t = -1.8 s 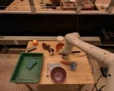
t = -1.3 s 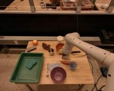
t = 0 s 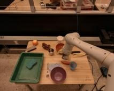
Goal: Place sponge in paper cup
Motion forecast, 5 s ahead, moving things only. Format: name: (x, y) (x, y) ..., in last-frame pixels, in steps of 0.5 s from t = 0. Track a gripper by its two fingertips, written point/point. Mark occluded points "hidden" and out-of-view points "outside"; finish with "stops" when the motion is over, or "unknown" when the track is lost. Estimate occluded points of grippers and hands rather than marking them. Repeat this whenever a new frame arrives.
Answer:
robot's right gripper: (68, 61)/(58, 54) (67, 60)/(57, 54) (58, 59)/(46, 53) (44, 59)/(31, 55) (42, 59)/(29, 55) (40, 60)/(26, 56) (32, 63)/(20, 59) (33, 68)/(24, 62) (34, 68)/(25, 62) (32, 67)/(23, 62) (32, 66)/(27, 63)

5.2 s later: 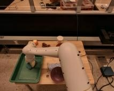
teal sponge: (31, 64) (31, 60) (33, 49) (33, 49) (35, 49) (43, 50) (51, 51) (58, 53) (64, 55) (70, 58) (74, 60)
robot's right gripper: (31, 66)/(28, 64) (29, 61)/(27, 59) (32, 51)/(29, 50) (32, 50)/(29, 49) (32, 50)/(30, 49) (42, 51)/(40, 49) (50, 52)/(48, 50) (56, 53)/(54, 51) (62, 55)/(60, 53) (68, 58)/(67, 56) (72, 59)/(71, 57)

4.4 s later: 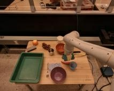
teal sponge: (69, 57) (74, 59) (75, 60) (75, 60) (74, 60) (72, 55) (66, 46) (61, 37) (59, 36) (59, 37) (59, 38)
robot's right gripper: (66, 57)/(65, 55) (71, 59)/(70, 57) (72, 60)/(71, 57) (72, 59)/(71, 57) (72, 60)/(71, 57) (70, 57)/(69, 54) (64, 46)/(64, 44) (59, 37)/(59, 35) (56, 37)/(56, 34) (57, 37)/(57, 35) (57, 38)/(57, 36)

